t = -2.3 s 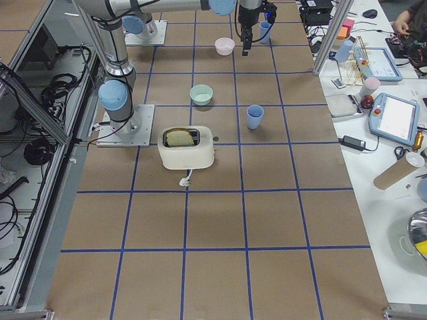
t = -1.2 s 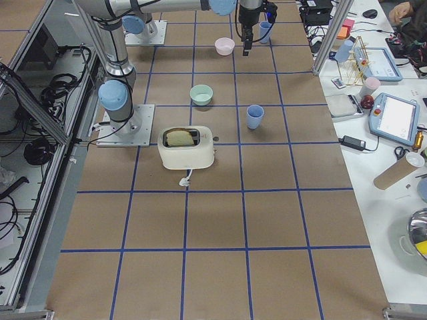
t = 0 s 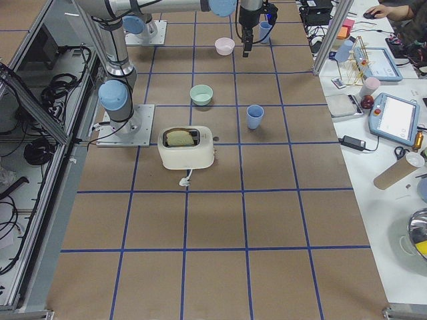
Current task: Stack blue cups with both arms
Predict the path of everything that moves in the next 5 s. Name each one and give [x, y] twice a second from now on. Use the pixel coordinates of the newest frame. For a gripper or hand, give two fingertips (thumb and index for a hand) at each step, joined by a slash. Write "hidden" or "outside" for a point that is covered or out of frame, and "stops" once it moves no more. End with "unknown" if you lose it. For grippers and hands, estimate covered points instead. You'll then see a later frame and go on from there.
human hand: [374, 17]/[366, 13] [374, 17]/[366, 13] [375, 17]/[366, 13] [374, 17]/[366, 13] [374, 17]/[365, 12] [377, 15]/[369, 11] [383, 13]/[376, 8] [388, 11]/[382, 6] [400, 31]/[397, 35] stops
robot's left gripper: outside outside outside outside outside outside outside outside outside outside outside/[254, 4]

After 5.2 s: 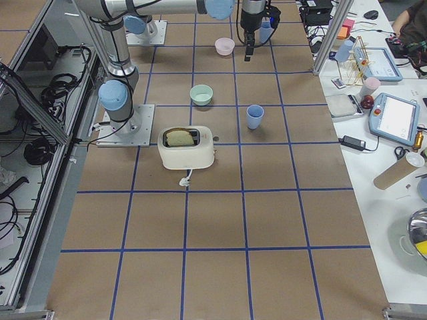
blue cup: [265, 32] [265, 32] [265, 32] [265, 37] [259, 55] [257, 60] [255, 64] [255, 66] [255, 66] hidden hidden
robot's left gripper: [260, 2]/[263, 11] [266, 21]/[268, 30] [265, 30]/[266, 33] [267, 34]/[267, 35] [261, 52]/[262, 53] [257, 59]/[257, 60] [255, 54]/[257, 60] [250, 23]/[254, 33] outside/[242, 4] outside outside
robot's right gripper: [246, 47]/[247, 61] [246, 46]/[246, 60] [245, 44]/[246, 57] [244, 44]/[246, 57] [244, 44]/[246, 58] [244, 44]/[246, 58] [244, 44]/[246, 58] [247, 46]/[248, 60] [260, 76]/[260, 91] [264, 100]/[265, 115] [258, 107]/[258, 122]

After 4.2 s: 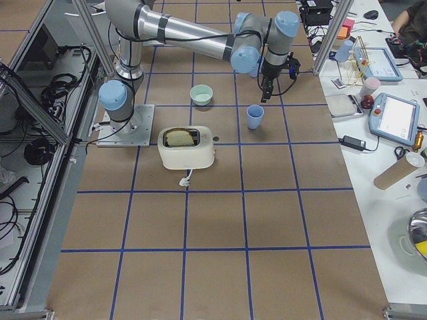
blue cup: [255, 117] [254, 117] [254, 117] [256, 110] [259, 99] [262, 89] [264, 65] [265, 49] [264, 50] [261, 51] [259, 53]
robot's left gripper: outside/[238, 1] outside outside stops
robot's right gripper: [264, 88]/[264, 102] [262, 104]/[262, 119] [255, 109]/[256, 124] [255, 116]/[255, 124] [257, 117]/[257, 118] [261, 97]/[261, 98] [265, 60]/[265, 61] [263, 48]/[263, 49] [263, 50]/[262, 51] [261, 52]/[260, 52] [258, 53]/[258, 53]

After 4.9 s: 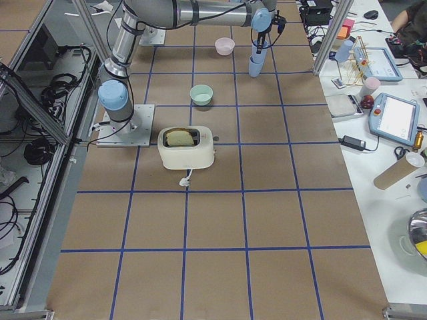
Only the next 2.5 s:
robot's right gripper: [258, 53]/[258, 53] [257, 54]/[257, 56] [265, 53]/[265, 63] [265, 57]/[266, 70] [246, 46]/[246, 59] [241, 40]/[241, 54]

